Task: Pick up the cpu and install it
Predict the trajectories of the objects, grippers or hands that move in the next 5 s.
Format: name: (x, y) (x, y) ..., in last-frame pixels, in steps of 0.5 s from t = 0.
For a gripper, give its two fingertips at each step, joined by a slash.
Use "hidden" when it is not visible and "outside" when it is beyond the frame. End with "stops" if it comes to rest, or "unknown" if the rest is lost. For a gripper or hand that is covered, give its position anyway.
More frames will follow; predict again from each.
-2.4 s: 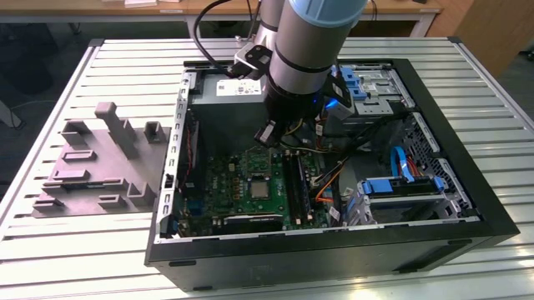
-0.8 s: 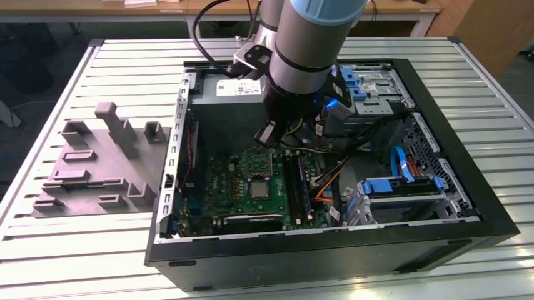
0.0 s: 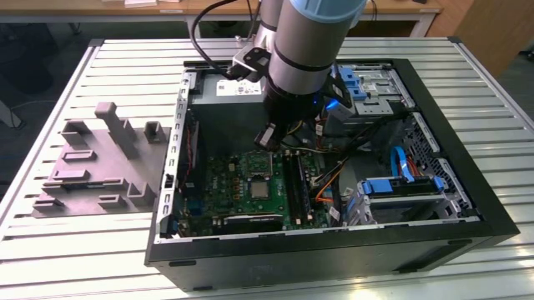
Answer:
metal CPU socket load plate: (258, 165) (258, 166) (258, 166) (258, 167) (258, 167) (258, 167) (258, 168) (258, 173) (259, 181) (259, 184) (259, 188)
gripper: (275, 151)/(275, 151) (275, 154)/(275, 154) (274, 155)/(274, 156) (274, 157)/(274, 157) (274, 157)/(274, 157) (274, 157)/(274, 157) (274, 157)/(274, 158) (275, 160)/(275, 160) (275, 162)/(275, 162) (275, 163)/(275, 164) (272, 166)/(272, 166)

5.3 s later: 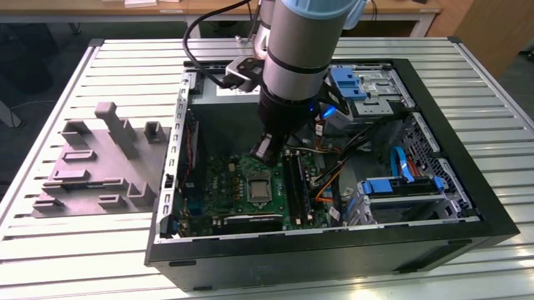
gripper: (272, 166)/(272, 166) (272, 167)/(272, 167) (272, 167)/(272, 167) (273, 165)/(273, 165) (277, 164)/(276, 164) (281, 161)/(281, 162) (283, 159)/(283, 159) (285, 156)/(285, 156) (286, 154)/(286, 155) stops

